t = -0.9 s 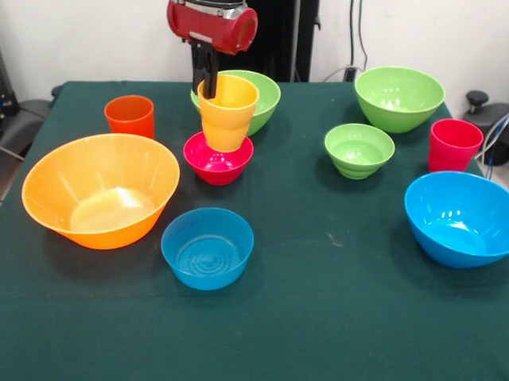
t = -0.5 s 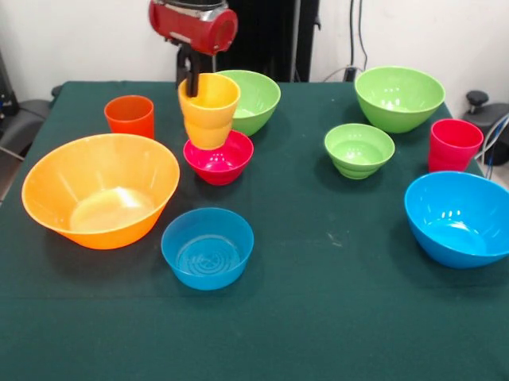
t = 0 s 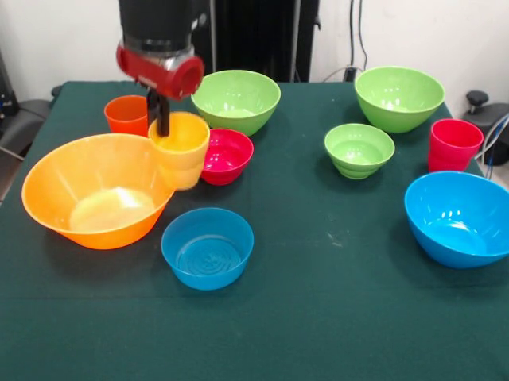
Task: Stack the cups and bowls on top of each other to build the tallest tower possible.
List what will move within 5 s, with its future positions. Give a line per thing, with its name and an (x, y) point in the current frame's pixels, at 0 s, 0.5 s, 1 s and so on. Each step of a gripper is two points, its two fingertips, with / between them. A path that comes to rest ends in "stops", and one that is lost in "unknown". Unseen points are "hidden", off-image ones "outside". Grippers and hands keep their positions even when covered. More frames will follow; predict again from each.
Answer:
yellow cup: (179, 149) (168, 191) (170, 204) (174, 196) (175, 197) (179, 210) (196, 210) (222, 208) (234, 212) (232, 215) (227, 215)
large orange bowl: (101, 190) (125, 177) (128, 173) (116, 176) (109, 180) stops
translucent blue bowl: (208, 248) (216, 252) (218, 253) (218, 253) (218, 253) (214, 250) (213, 249) (215, 247) stops
gripper: (159, 135)/(159, 135) (147, 180)/(147, 180) (146, 191)/(146, 191) (154, 181)/(154, 181) (152, 181)/(152, 181) (157, 195)/(157, 195) (172, 196)/(172, 196) (202, 192)/(202, 192) (215, 196)/(215, 196) (211, 201)/(211, 201) (205, 201)/(205, 201)

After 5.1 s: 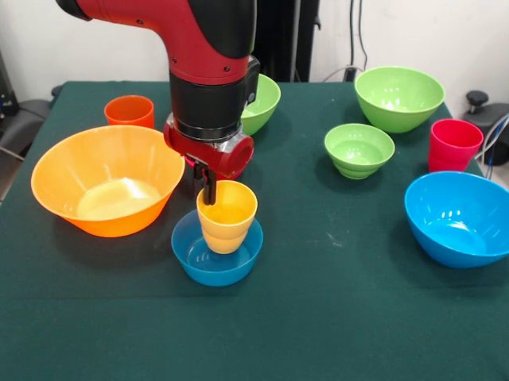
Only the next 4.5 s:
yellow cup: (226, 215) (217, 215) (210, 214) (215, 216) (217, 223) (214, 232) (212, 235) (212, 235) (210, 236) (208, 237)
gripper: (204, 201)/(204, 201) (195, 201)/(195, 201) (189, 201)/(189, 201) (194, 202)/(194, 202) (196, 208)/(196, 208) (194, 218)/(194, 218) (191, 221)/(191, 221) (191, 221)/(191, 221) (193, 222)/(190, 221) (206, 229)/(182, 216)

